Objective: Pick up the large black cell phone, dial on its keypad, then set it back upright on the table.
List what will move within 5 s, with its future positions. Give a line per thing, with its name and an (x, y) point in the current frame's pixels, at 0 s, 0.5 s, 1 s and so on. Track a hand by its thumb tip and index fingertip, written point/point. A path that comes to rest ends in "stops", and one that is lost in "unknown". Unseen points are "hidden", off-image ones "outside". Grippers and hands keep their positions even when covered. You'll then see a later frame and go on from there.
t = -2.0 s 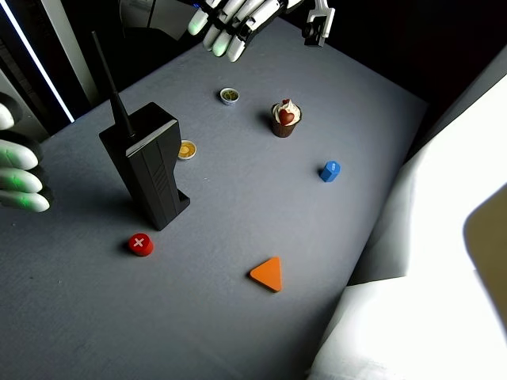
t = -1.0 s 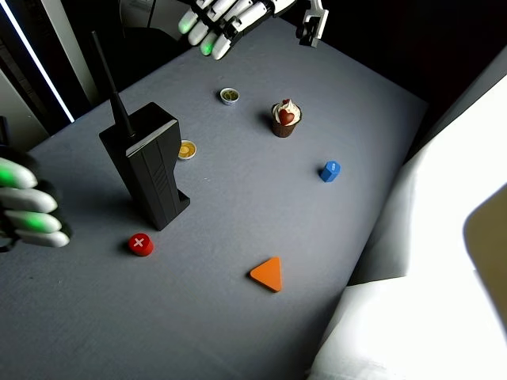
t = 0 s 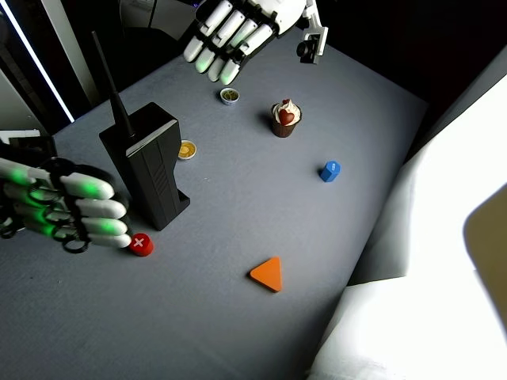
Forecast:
left robot hand: (0, 51)/(114, 190) (48, 50)/(144, 192) (97, 60)/(175, 184) (124, 72)/(191, 173) (131, 77)/(195, 169) (133, 78)/(196, 169) (137, 81)/(198, 172) (143, 87)/(199, 180) (144, 94)/(198, 188) (141, 97)/(196, 180) (135, 95)/(192, 191)
right robot hand: (198, 13)/(187, 59) (202, 24)/(194, 70) (211, 30)/(206, 75) (216, 32)/(214, 78) (216, 34)/(215, 79) stops

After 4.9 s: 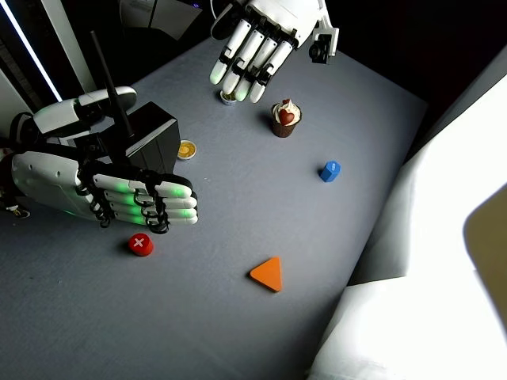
large black cell phone: (147, 161) (147, 161) (148, 161) (147, 159) (150, 172) (149, 146) (150, 132) (155, 128) (157, 121) (159, 113) (161, 108)
left robot hand: (135, 94)/(192, 191) (135, 100)/(192, 192) (140, 112)/(196, 175) (141, 113)/(184, 145) (147, 127)/(189, 156) (120, 95)/(185, 112) (107, 74)/(184, 84) (107, 66)/(189, 75) (104, 58)/(191, 64) (101, 49)/(193, 53) (99, 44)/(195, 44)
right robot hand: (214, 35)/(213, 82) (214, 35)/(212, 82) (214, 37)/(212, 84) (213, 36)/(211, 83) (213, 36)/(211, 83) (229, 29)/(214, 80) (247, 37)/(221, 77) (261, 57)/(227, 80) (262, 77)/(228, 97) (259, 93)/(225, 110) (244, 98)/(209, 109)

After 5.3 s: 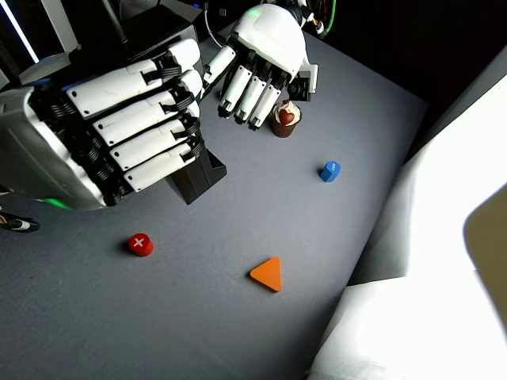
large black cell phone: (160, 106) (164, 97) (168, 90) (167, 91) (167, 91) (165, 93) (168, 108) (166, 126) (161, 149) (162, 162) (163, 169)
left robot hand: (97, 43)/(195, 42) (105, 34)/(201, 29) (111, 26)/(205, 18) (109, 24)/(206, 16) (107, 22)/(206, 14) (106, 24)/(204, 15) (112, 46)/(204, 42) (119, 67)/(200, 73) (127, 93)/(194, 110) (135, 114)/(196, 136) (142, 122)/(200, 145)
right robot hand: (228, 97)/(191, 104) (258, 90)/(233, 107) (278, 87)/(260, 109) (255, 97)/(228, 107) (239, 104)/(205, 104) (249, 97)/(218, 89) (258, 73)/(235, 66) (235, 70)/(221, 96) (212, 46)/(223, 115) (215, 19)/(237, 116) (228, 25)/(246, 120)

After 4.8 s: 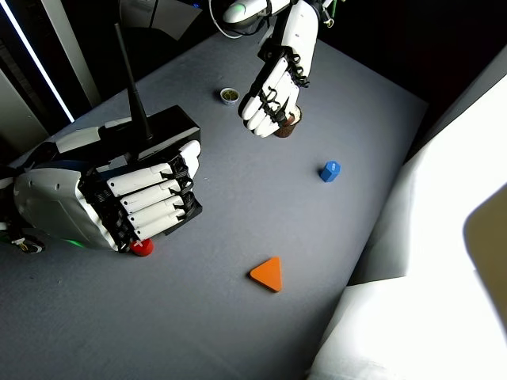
large black cell phone: (162, 166) (166, 173) (164, 170) (163, 172) (161, 175) (159, 179) stops
left robot hand: (139, 120)/(198, 142) (146, 127)/(203, 149) (142, 123)/(200, 142) (138, 126)/(197, 144) (136, 131)/(194, 150) (133, 137)/(192, 156) stops
right robot hand: (225, 17)/(244, 118) (232, 36)/(249, 124) (230, 38)/(246, 123) (228, 37)/(244, 121) (226, 37)/(243, 120) (224, 37)/(242, 120) (229, 32)/(249, 118) (228, 30)/(249, 118) (227, 32)/(246, 118) (226, 36)/(244, 119) (228, 38)/(245, 120)

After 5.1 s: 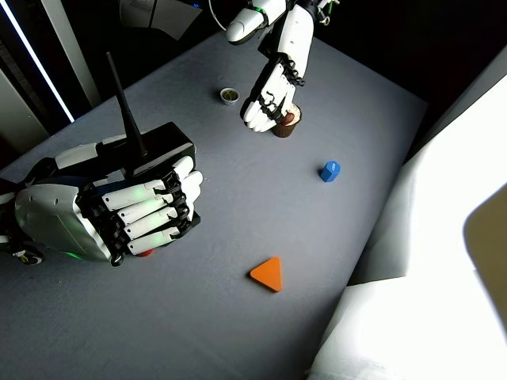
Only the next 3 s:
left robot hand: (134, 137)/(191, 158) (148, 135)/(206, 172) (147, 130)/(209, 182) (124, 105)/(204, 193) (84, 78)/(195, 202) (70, 61)/(192, 191) (62, 50)/(190, 184)

